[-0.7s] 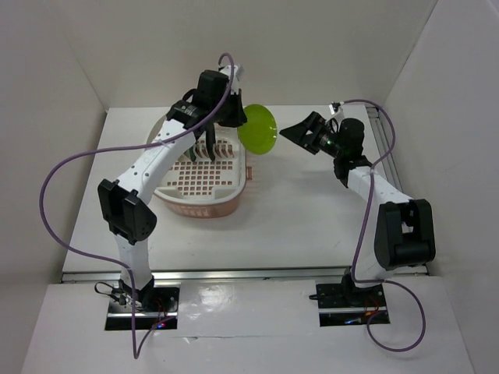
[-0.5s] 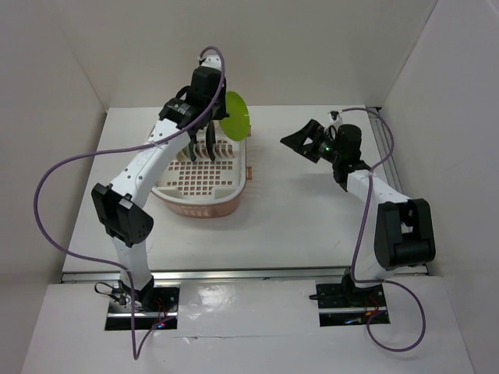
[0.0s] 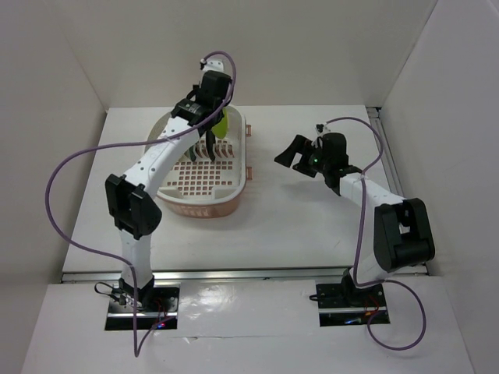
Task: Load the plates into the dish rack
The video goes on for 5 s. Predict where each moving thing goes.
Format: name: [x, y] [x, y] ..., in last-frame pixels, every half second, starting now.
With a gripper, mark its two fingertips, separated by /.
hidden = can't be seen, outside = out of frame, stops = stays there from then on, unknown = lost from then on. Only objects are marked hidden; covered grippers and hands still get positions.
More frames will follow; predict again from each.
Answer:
lime green plate: [219, 118] [220, 121] [222, 126] [226, 131] [226, 136] [225, 139] stops
robot's left gripper: [208, 107]/[208, 107] [208, 114]/[208, 114] [215, 115]/[215, 115] [214, 120]/[214, 120] [215, 127]/[215, 127] [218, 133]/[218, 133] [215, 129]/[222, 130] [206, 113]/[232, 117] [158, 101]/[191, 99] [107, 131]/[140, 118] [91, 134]/[124, 117]
robot's right gripper: [276, 159]/[293, 166] [276, 163]/[294, 169] [273, 163]/[290, 170] [272, 164]/[289, 170] [272, 164]/[289, 170] [272, 164]/[289, 170] [271, 164]/[288, 170] [273, 157]/[291, 163] [296, 91]/[323, 96] [339, 78]/[373, 87] [347, 77]/[382, 87]

